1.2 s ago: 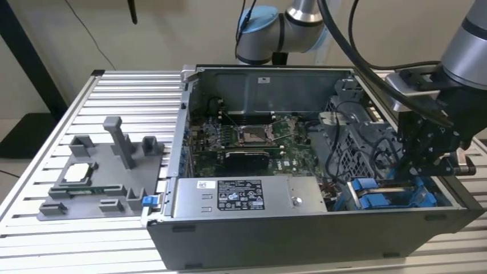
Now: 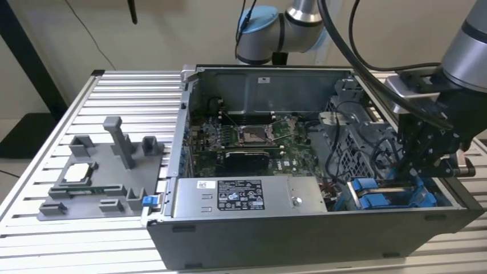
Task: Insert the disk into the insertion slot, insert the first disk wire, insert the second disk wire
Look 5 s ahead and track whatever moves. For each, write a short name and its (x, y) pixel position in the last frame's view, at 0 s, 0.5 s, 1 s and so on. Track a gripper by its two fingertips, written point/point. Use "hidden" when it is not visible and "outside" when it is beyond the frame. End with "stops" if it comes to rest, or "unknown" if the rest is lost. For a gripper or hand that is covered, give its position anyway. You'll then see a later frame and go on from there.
gripper: (404, 174)/(404, 174) (404, 174)/(404, 174) (404, 175)/(404, 175) (404, 175)/(404, 175) (404, 175)/(404, 175) (404, 175)/(404, 175) (403, 176)/(403, 176) (392, 152)/(421, 196) (394, 149)/(423, 194) (396, 146)/(426, 190) (398, 143)/(429, 188)

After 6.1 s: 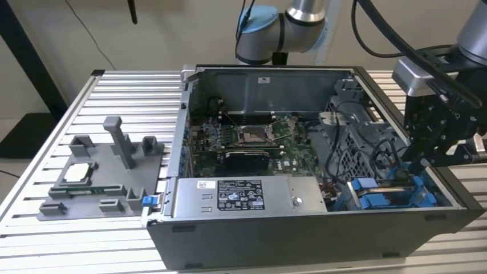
gripper: (402, 137)/(434, 182) (402, 137)/(435, 182) (405, 137)/(438, 182) (406, 136)/(439, 181) (407, 133)/(439, 178) (412, 132)/(443, 177) (412, 132)/(443, 177) stops

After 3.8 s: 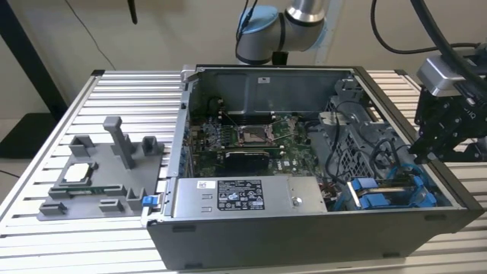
gripper: (410, 130)/(438, 175) (411, 131)/(440, 176) (411, 132)/(439, 177) (411, 133)/(439, 177) (411, 133)/(439, 177) (421, 156)/(421, 156) (419, 155)/(419, 155) (417, 153)/(417, 153) (416, 148)/(416, 148) (410, 145)/(410, 145) (401, 145)/(401, 145)

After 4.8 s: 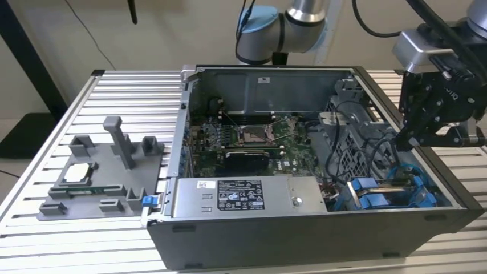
black disk power cable: (381, 148) (381, 150) (380, 152) (380, 154) (379, 155) stops
gripper: (405, 145)/(405, 145) (395, 145)/(395, 145) (390, 148)/(390, 148) (388, 152)/(388, 152) (386, 156)/(386, 156) (385, 161)/(385, 161) (385, 165)/(385, 165) (386, 168)/(386, 168) (388, 170)/(388, 170) stops

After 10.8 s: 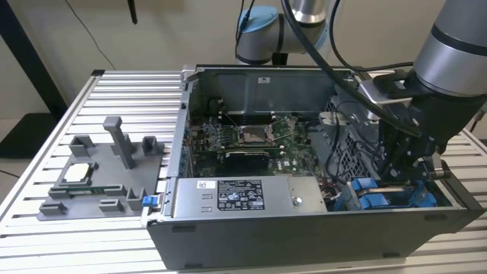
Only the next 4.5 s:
gripper: (387, 175)/(387, 175) (387, 174)/(387, 174) (387, 174)/(387, 174) (386, 176)/(386, 176) (385, 177)/(385, 177) (378, 148)/(405, 193) (381, 142)/(409, 188) (384, 137)/(413, 183) (387, 133)/(417, 179) (388, 131)/(418, 177)

